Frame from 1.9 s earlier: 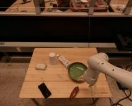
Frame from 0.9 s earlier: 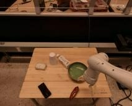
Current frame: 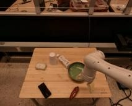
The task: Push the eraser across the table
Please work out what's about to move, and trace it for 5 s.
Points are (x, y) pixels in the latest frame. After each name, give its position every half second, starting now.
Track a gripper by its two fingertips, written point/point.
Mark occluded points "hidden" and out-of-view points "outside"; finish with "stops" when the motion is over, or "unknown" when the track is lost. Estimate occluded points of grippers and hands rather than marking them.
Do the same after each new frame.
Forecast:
black eraser: (45, 90) (45, 90) (45, 90) (45, 90) (45, 90) (45, 90) (45, 90) (45, 90) (45, 90) (45, 90) (47, 88)
robot's right gripper: (89, 91)/(77, 78) (71, 81)/(58, 72) (65, 79)/(53, 71) (58, 79)/(50, 73) (46, 83)/(45, 82) (40, 89)/(40, 88) (35, 91)/(35, 91) (37, 94)/(36, 93) (37, 95)/(36, 95) (39, 95)/(38, 95) (41, 92)/(40, 92)

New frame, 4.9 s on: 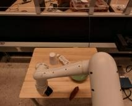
black eraser: (46, 89) (48, 86) (51, 82) (55, 78) (58, 74) (61, 71) (64, 68) (66, 66) (67, 65) (67, 64) (68, 62)
plastic bottle with white label: (64, 61) (64, 61) (64, 61) (64, 61) (64, 61) (64, 61) (64, 60) (65, 59) (65, 59) (65, 57) (65, 56)
robot's right gripper: (41, 93)/(40, 92) (44, 89)/(43, 88) (47, 86)/(46, 85) (51, 81)/(50, 80) (54, 77)/(54, 77) (58, 73)/(57, 73) (61, 69)/(61, 69) (64, 68)/(64, 67) (65, 67)/(65, 66) (66, 65)/(65, 65) (67, 64)/(66, 63)

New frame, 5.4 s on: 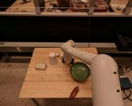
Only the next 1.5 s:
black eraser: (68, 61) (68, 61) (68, 61) (65, 57)
plastic bottle with white label: (65, 55) (65, 55) (65, 55) (64, 52)
robot's right gripper: (67, 63)/(66, 62) (69, 65)/(64, 61) (71, 66)/(62, 60) (72, 66)/(63, 60)

